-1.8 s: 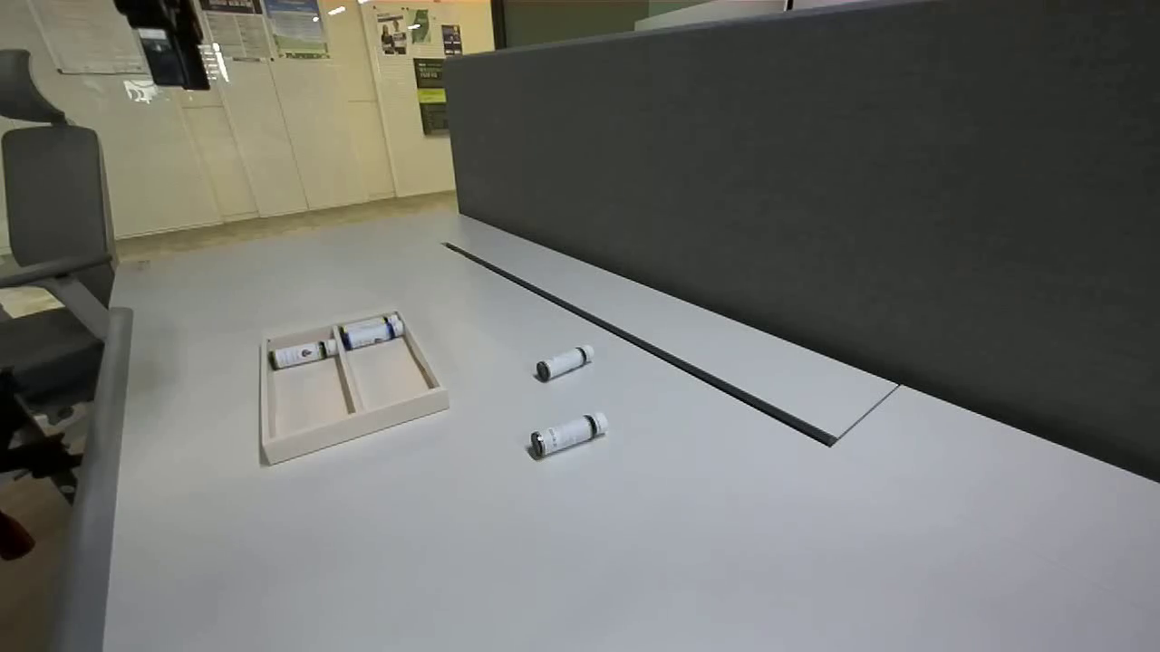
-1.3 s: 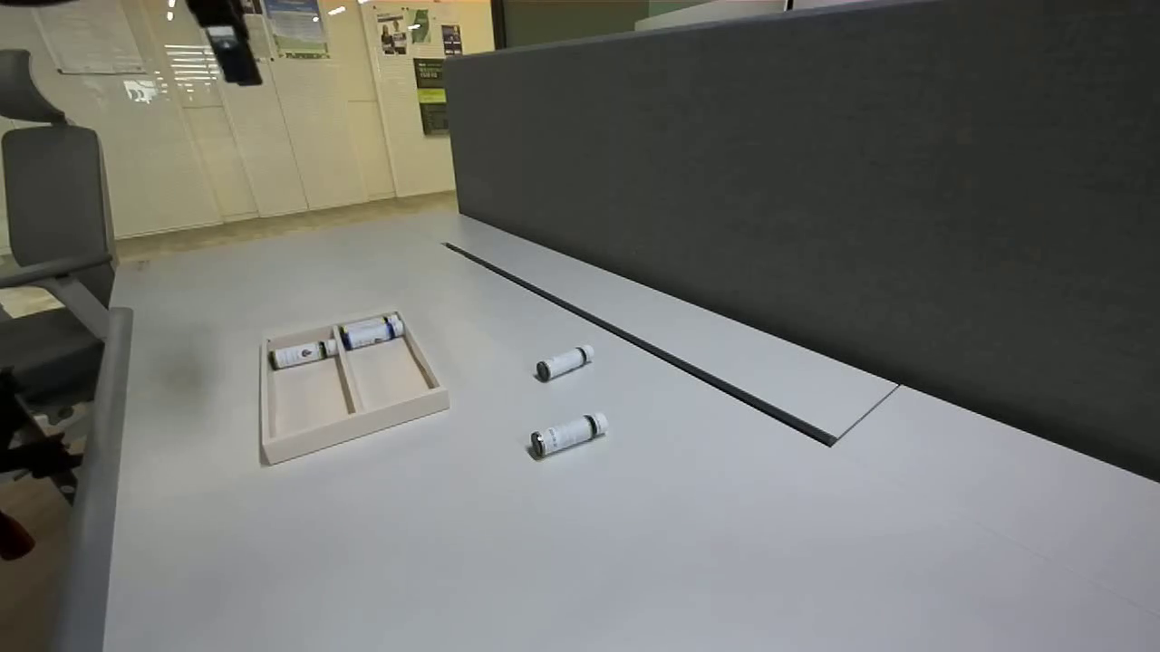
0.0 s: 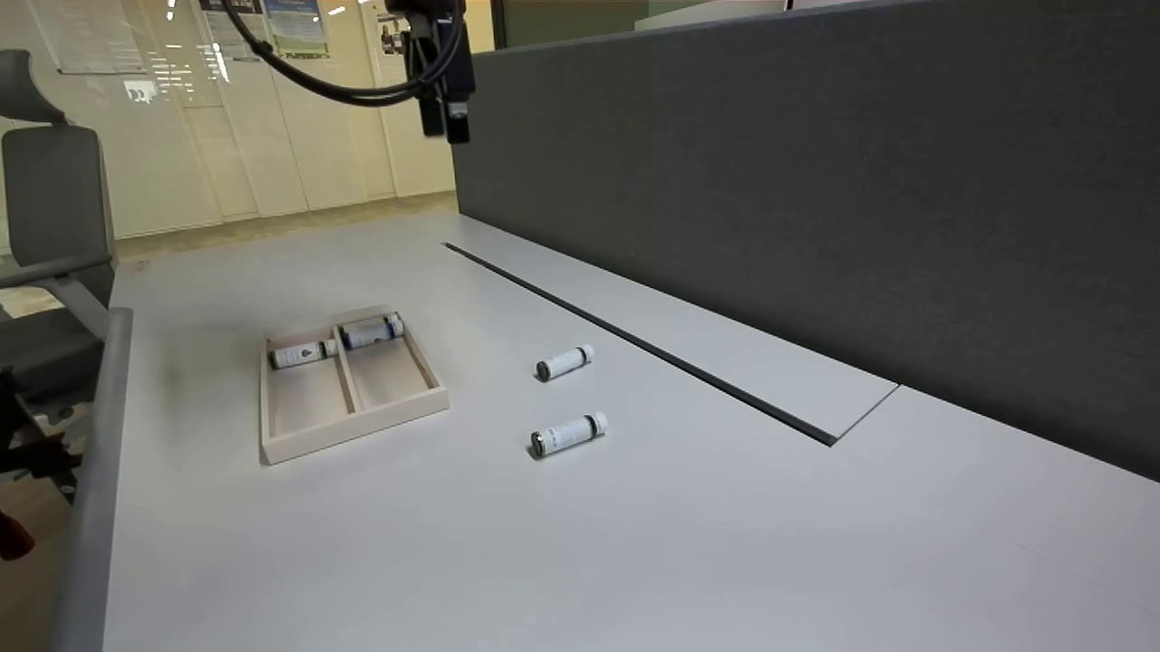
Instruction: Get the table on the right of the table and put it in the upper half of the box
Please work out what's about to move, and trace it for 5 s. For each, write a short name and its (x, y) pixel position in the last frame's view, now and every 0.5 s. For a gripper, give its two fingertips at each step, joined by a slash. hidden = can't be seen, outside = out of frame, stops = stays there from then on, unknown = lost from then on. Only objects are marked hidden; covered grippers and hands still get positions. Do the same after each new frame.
small white bottle: (565, 362) (565, 362) (565, 362) (565, 362) (565, 362) (559, 357) (541, 341) (523, 324) (475, 306) (420, 307) (389, 319)
gripper: (461, 143)/(436, 136) (568, 156)/(537, 148) (584, 248)/(546, 235) (584, 283)/(546, 267) (583, 312)/(545, 293) (576, 367)/(551, 351) (573, 370)/(563, 363) (543, 343)/(533, 337) (482, 308)/(474, 305) (422, 304)/(415, 301) (391, 329)/(385, 324)

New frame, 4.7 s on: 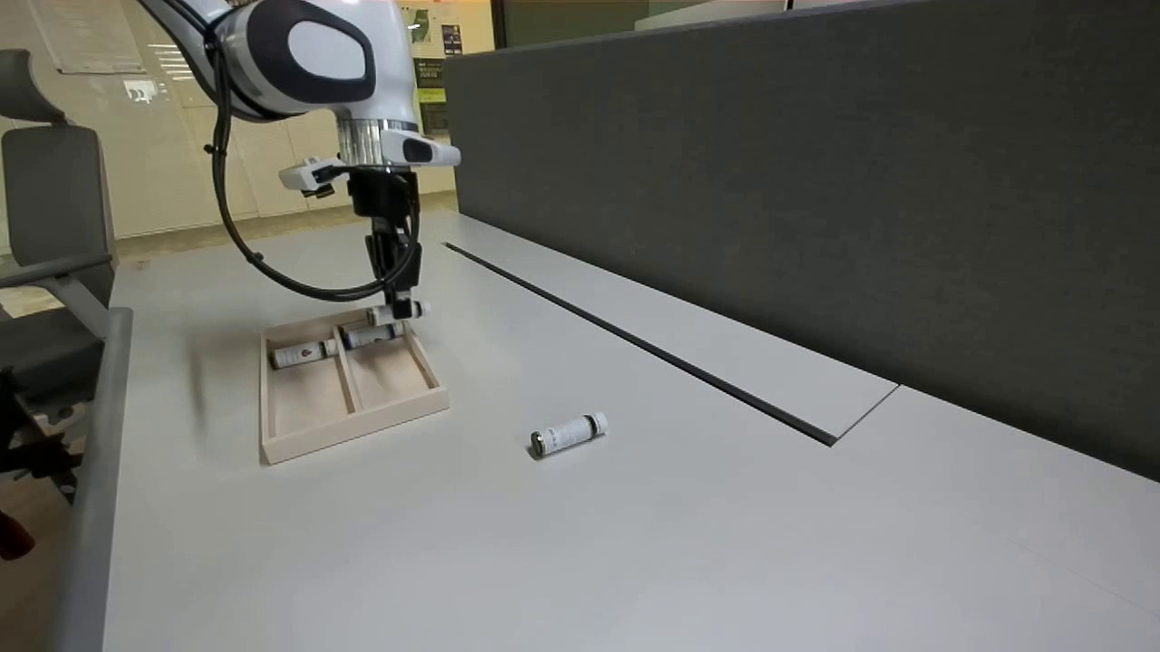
small white bottle: (397, 313) (382, 324) (375, 334) (376, 339) (382, 334) stops
gripper: (404, 317)/(397, 313) (387, 332)/(381, 327) (378, 347)/(372, 342) (382, 345)/(376, 341) (389, 341)/(382, 337) (397, 334)/(382, 324) (407, 314)/(397, 308) (399, 329)/(399, 329) (388, 348)/(388, 348) (385, 345)/(385, 345) (382, 340)/(382, 340)

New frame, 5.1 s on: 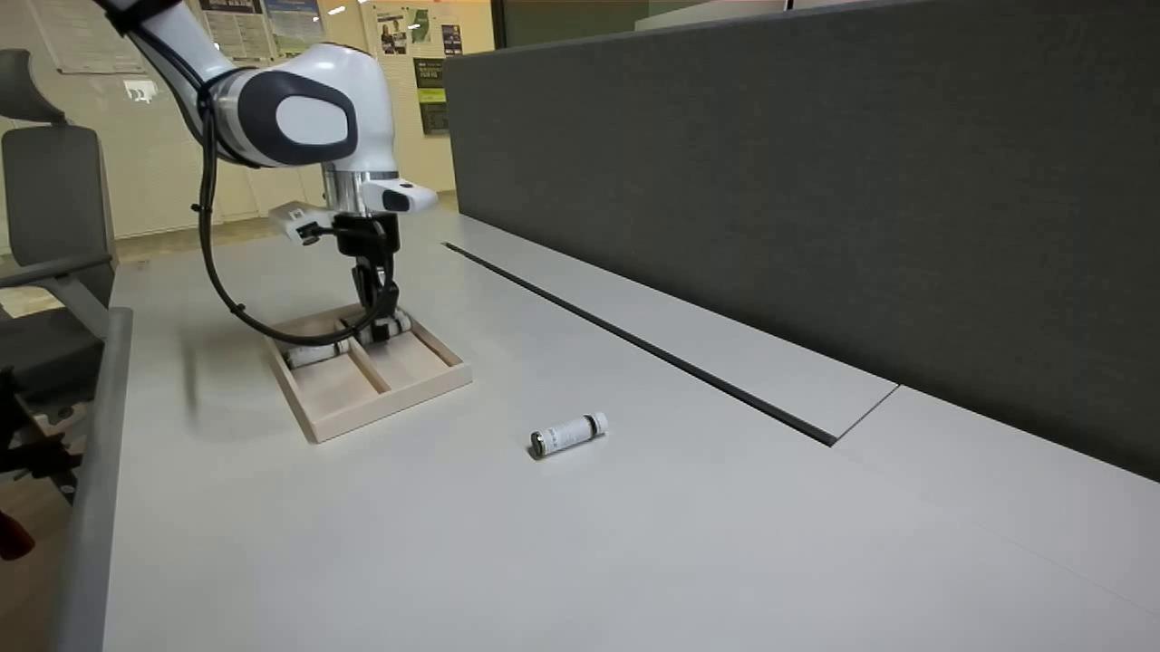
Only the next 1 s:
gripper: (382, 339)/(382, 339) (385, 334)/(385, 334) (415, 290)/(414, 289)

